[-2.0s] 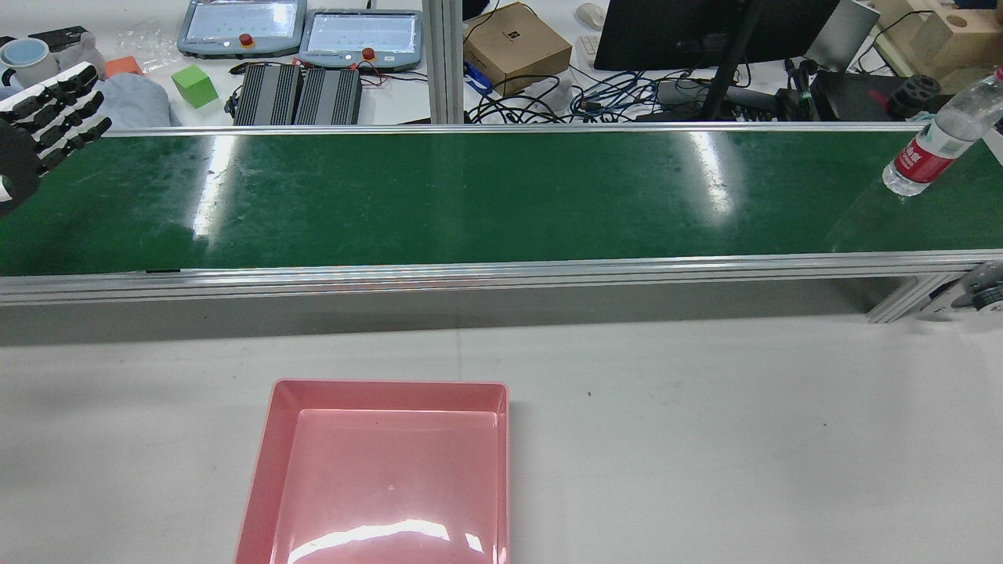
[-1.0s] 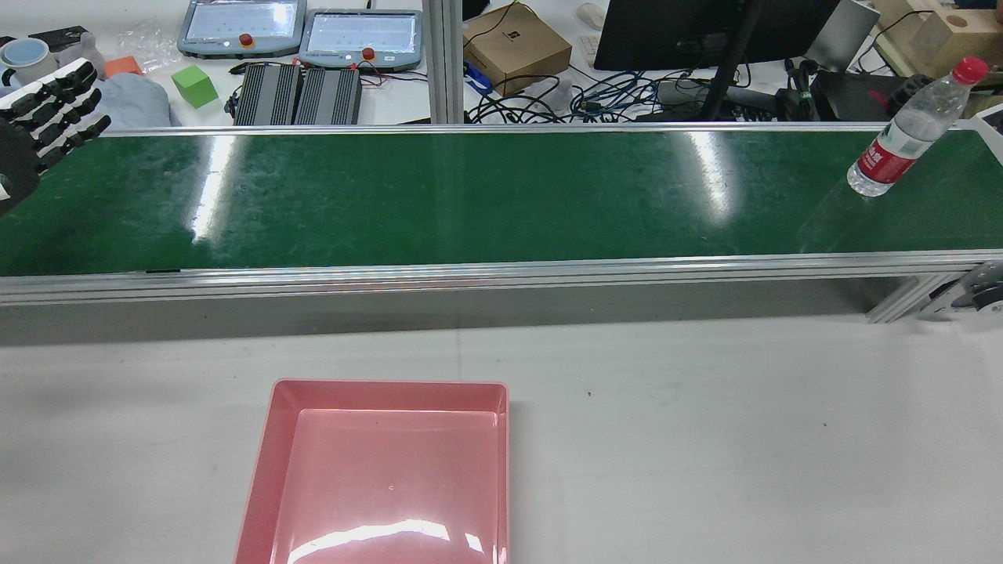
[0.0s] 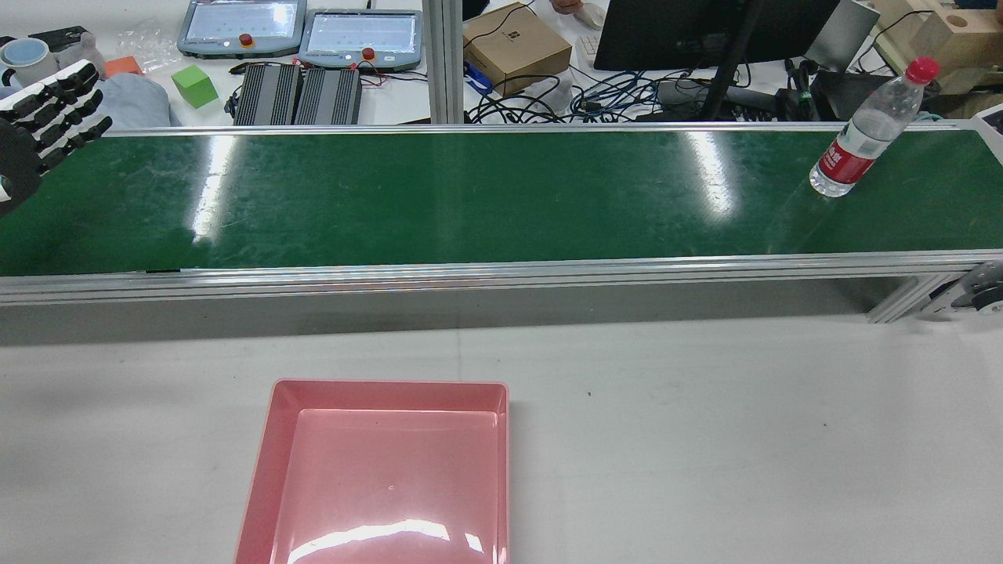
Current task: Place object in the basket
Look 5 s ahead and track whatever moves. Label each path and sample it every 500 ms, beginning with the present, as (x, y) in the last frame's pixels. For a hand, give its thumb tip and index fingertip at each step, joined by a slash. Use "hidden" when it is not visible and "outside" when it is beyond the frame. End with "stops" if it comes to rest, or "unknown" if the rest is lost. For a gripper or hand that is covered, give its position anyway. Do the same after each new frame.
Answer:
clear plastic bottle with red cap and label: (873, 130) (864, 130) (843, 130) (818, 130) (804, 130) (783, 130) (748, 130) (727, 130) (707, 130) (680, 130) (659, 130)
black and white five-fingered robot hand: (8, 197)/(91, 64) (8, 197)/(91, 64) (5, 193)/(87, 61) (1, 186)/(83, 57) (0, 182)/(78, 53) (0, 179)/(75, 50) (0, 179)/(75, 51) (0, 180)/(77, 53) stops

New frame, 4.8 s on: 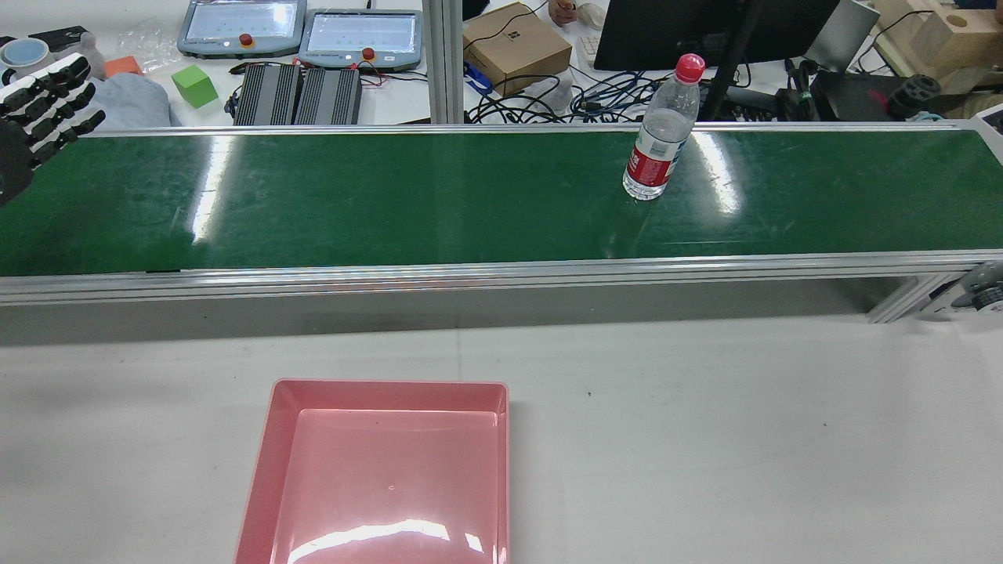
clear plastic bottle with red cap and label: (664, 130) (650, 130) (631, 130) (612, 130) (591, 130) (566, 130) (539, 130) (511, 130) (488, 130) (466, 130) (444, 130)
black and white five-fingered robot hand: (0, 185)/(83, 56) (0, 185)/(82, 55) (0, 184)/(83, 54) (0, 184)/(84, 54) (0, 183)/(84, 53) (0, 181)/(82, 52) (0, 180)/(80, 52) (0, 181)/(82, 52) (5, 183)/(90, 53) (47, 178)/(124, 46) (90, 174)/(158, 40)

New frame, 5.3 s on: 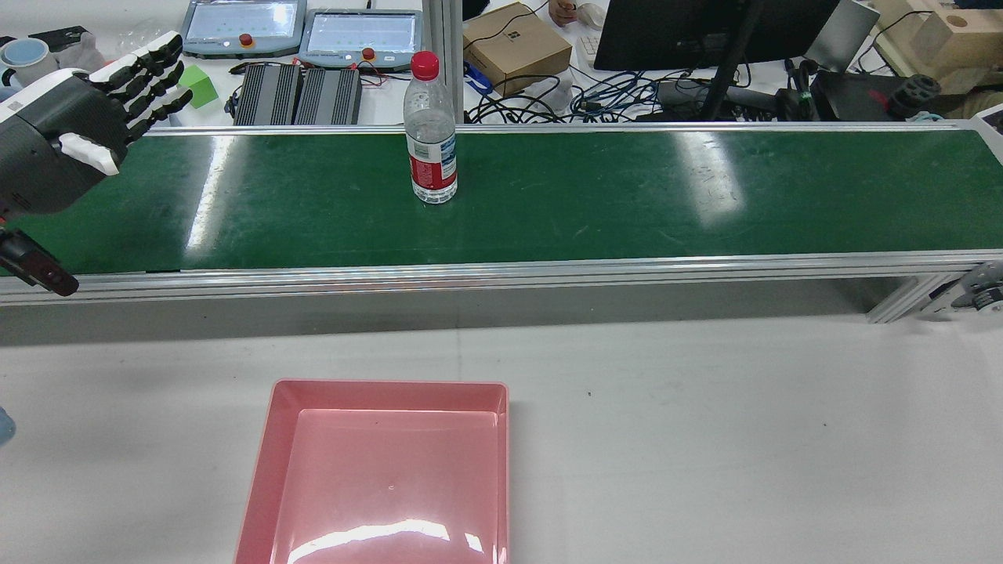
clear plastic bottle with red cap and label: (431, 130) (403, 130) (375, 130) (339, 130) (320, 130) (300, 130) (277, 128) (249, 121) (233, 127) (313, 245) (346, 299)
black and white five-fingered robot hand: (116, 171)/(179, 36) (150, 171)/(195, 37) (185, 170)/(211, 38) (234, 160)/(251, 44) (251, 167)/(270, 54) (268, 174)/(288, 64) (270, 170)/(295, 67) (243, 144)/(277, 58) (228, 135)/(271, 64) (303, 262)/(369, 195) (334, 319)/(409, 253)

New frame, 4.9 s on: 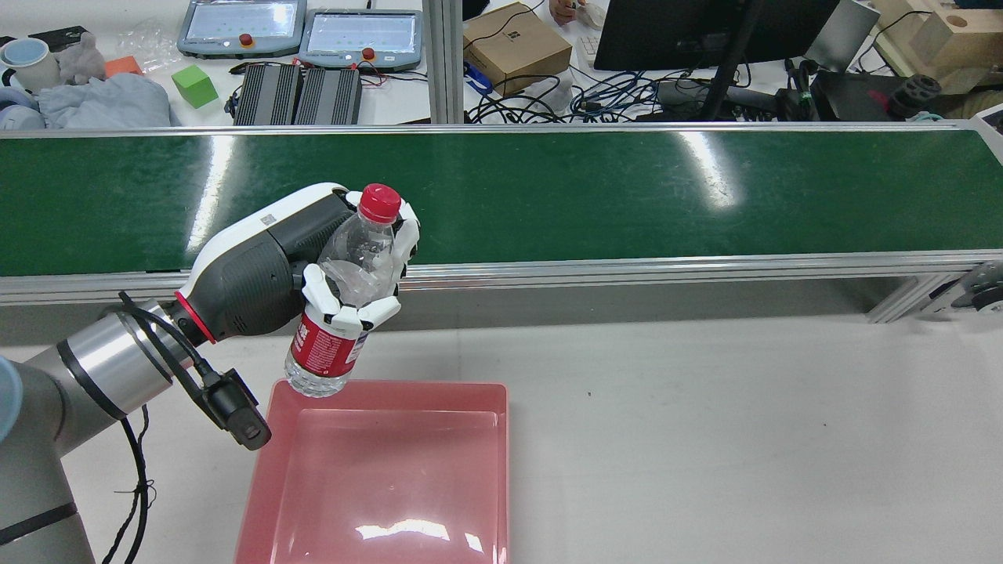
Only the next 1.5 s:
clear plastic bottle with red cap and label: (346, 293) (356, 406) (383, 488) (414, 482)
black and white five-fingered robot hand: (334, 313)/(409, 248) (301, 334)/(415, 243) (268, 334)/(422, 219) (264, 334)/(422, 217)

